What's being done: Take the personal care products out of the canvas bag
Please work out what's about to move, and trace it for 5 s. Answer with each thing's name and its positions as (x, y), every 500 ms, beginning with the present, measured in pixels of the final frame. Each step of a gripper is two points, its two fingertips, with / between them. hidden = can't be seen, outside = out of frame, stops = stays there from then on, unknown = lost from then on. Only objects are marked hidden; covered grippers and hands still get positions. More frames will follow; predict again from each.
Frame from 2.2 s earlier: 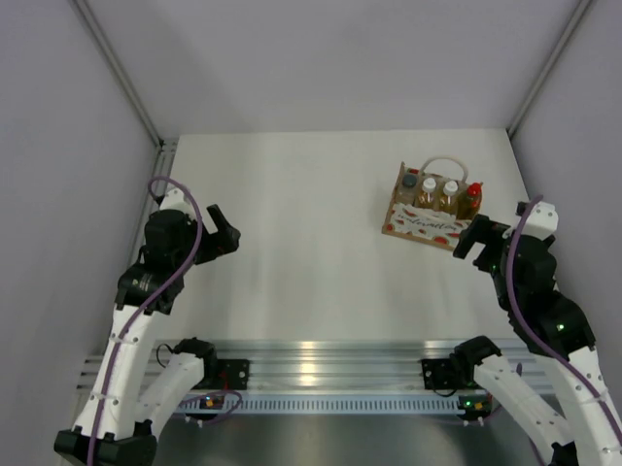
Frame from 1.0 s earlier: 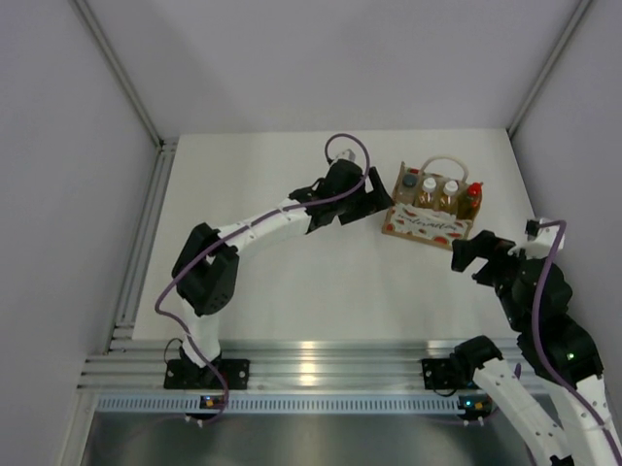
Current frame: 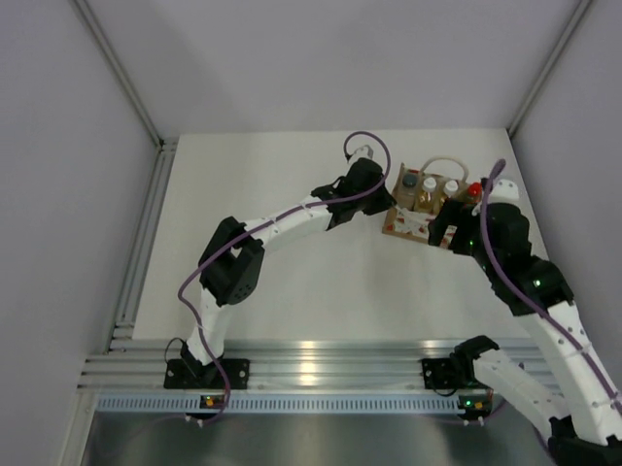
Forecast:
clear square bottle with dark cap: (406, 195) (406, 195) (406, 195) (406, 196) (405, 196) (405, 196) (407, 194) (404, 186) (389, 212) (365, 270) (339, 296)
robot's right gripper: (430, 224)/(464, 230) (407, 185)/(428, 188) (400, 186)/(417, 189) (399, 184)/(414, 187) (393, 189)/(413, 193) (396, 191)/(411, 194) (399, 179)/(414, 181) (412, 163)/(429, 164) (394, 209)/(410, 205) (358, 278)/(370, 268) (335, 298)/(346, 287)

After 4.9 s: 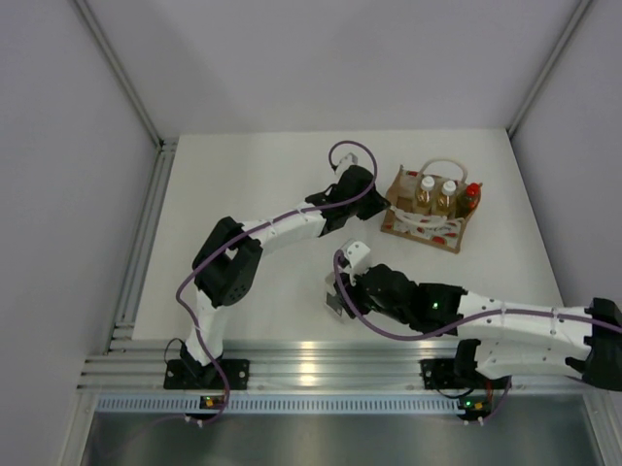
amber bottle with white cap: (423, 200) (423, 200) (423, 200) (423, 200) (421, 200) (421, 200) (420, 200) (422, 195) (411, 182) (404, 215) (397, 249)
robot's right gripper: (336, 296)/(347, 285) (322, 297)/(340, 282) (371, 221)/(398, 217) (418, 180)/(439, 184) (416, 181)/(432, 183) (420, 181)/(429, 182) (419, 182)/(428, 182) (421, 173)/(430, 174) (414, 152)/(424, 152) (409, 163)/(420, 161) (399, 221)/(407, 217)

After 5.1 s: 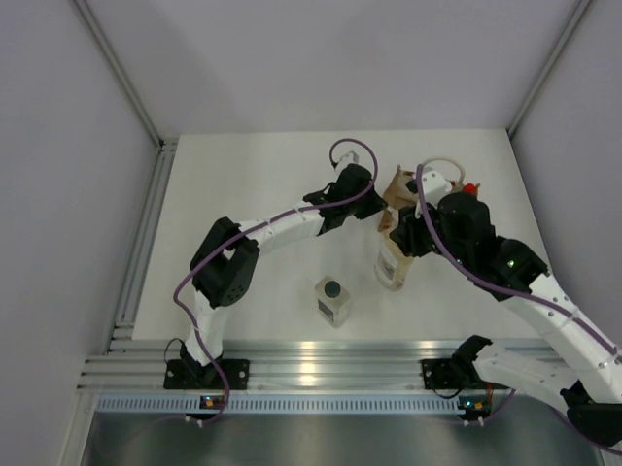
amber bottle with white cap: (395, 258) (372, 271) (366, 275) stops
amber bottle with white cap: hidden (440, 204) (440, 204) (439, 204) (438, 204) (437, 204) (437, 204) (436, 204) (431, 202) (417, 197) (422, 230)
robot's right gripper: (392, 233)/(400, 229) (367, 256)/(374, 250) (360, 259)/(367, 253) (356, 240)/(378, 226) (426, 181)/(448, 184) (432, 180)/(451, 183) (434, 186)/(448, 188) (434, 185)/(443, 187) (432, 181)/(441, 181) (422, 168)/(433, 167) (430, 196)/(440, 194)

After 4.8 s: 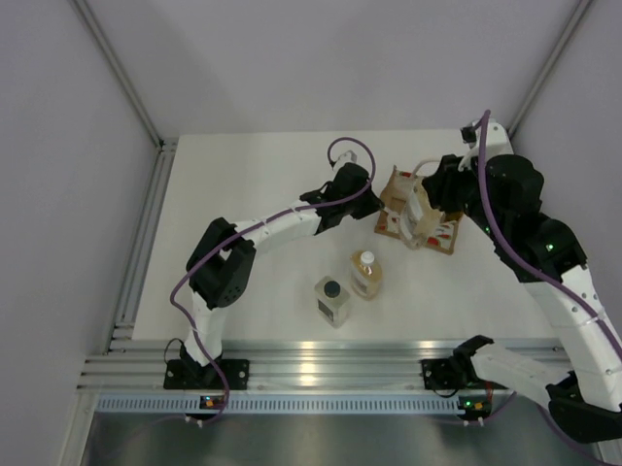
amber bottle with white cap: (423, 214) (420, 255) (408, 269) (399, 269) stops
robot's left gripper: (382, 204)/(383, 204) (382, 204)/(383, 204) (382, 204)/(383, 204) (382, 204)/(383, 204) (381, 205)/(384, 203) (373, 207)/(389, 201) (373, 194)/(395, 188) (359, 189)/(385, 185) (354, 195)/(380, 192) (351, 201)/(377, 200) (351, 202)/(377, 201)
robot's right gripper: (426, 181)/(436, 179) (425, 231)/(434, 229) (412, 250)/(420, 248) (401, 248)/(410, 246) (396, 227)/(421, 224) (431, 193)/(458, 197) (448, 193)/(471, 197) (446, 195)/(467, 198) (449, 184)/(470, 187) (446, 189)/(465, 192) (442, 195)/(464, 198)

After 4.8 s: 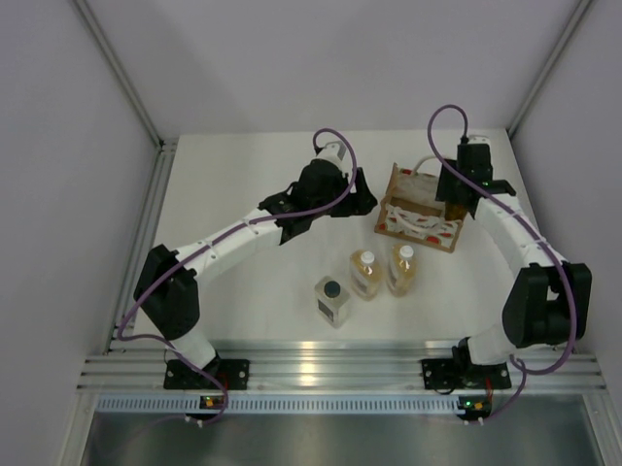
yellow bottle with red cap: (456, 205) (456, 205) (454, 197) (452, 187) (442, 169) (373, 180) (327, 217) (313, 236) (308, 244) stops
robot's left gripper: (351, 202)/(377, 201) (350, 202)/(376, 201) (348, 202)/(375, 201) (337, 198)/(369, 196) (314, 189)/(348, 186) (231, 195)/(265, 182) (202, 223)/(239, 213) (196, 238)/(234, 228) (196, 238)/(234, 228) (190, 238)/(227, 226) (170, 243)/(206, 226)
robot's right gripper: (444, 193)/(465, 196) (444, 199)/(460, 201) (444, 190)/(460, 194) (445, 170)/(462, 173) (443, 142)/(460, 145) (366, 150)/(383, 145) (309, 208)/(320, 193) (297, 240)/(306, 227) (293, 243)/(303, 228) (293, 223)/(316, 197) (400, 191)/(440, 190)

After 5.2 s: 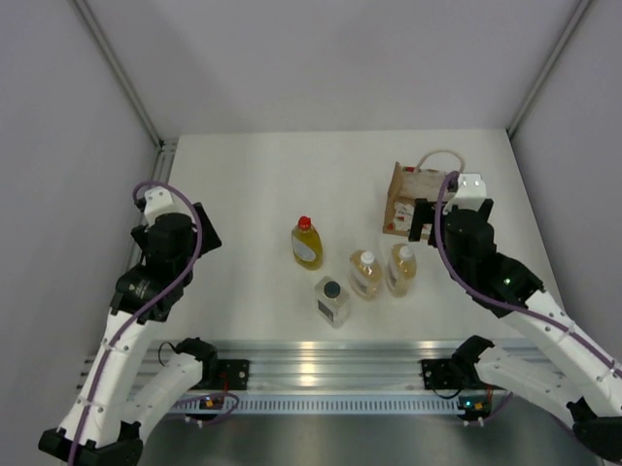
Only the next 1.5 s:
robot's right gripper: (416, 214)/(457, 214) (429, 234)/(469, 235) (439, 233)/(480, 237) (443, 233)/(484, 237)

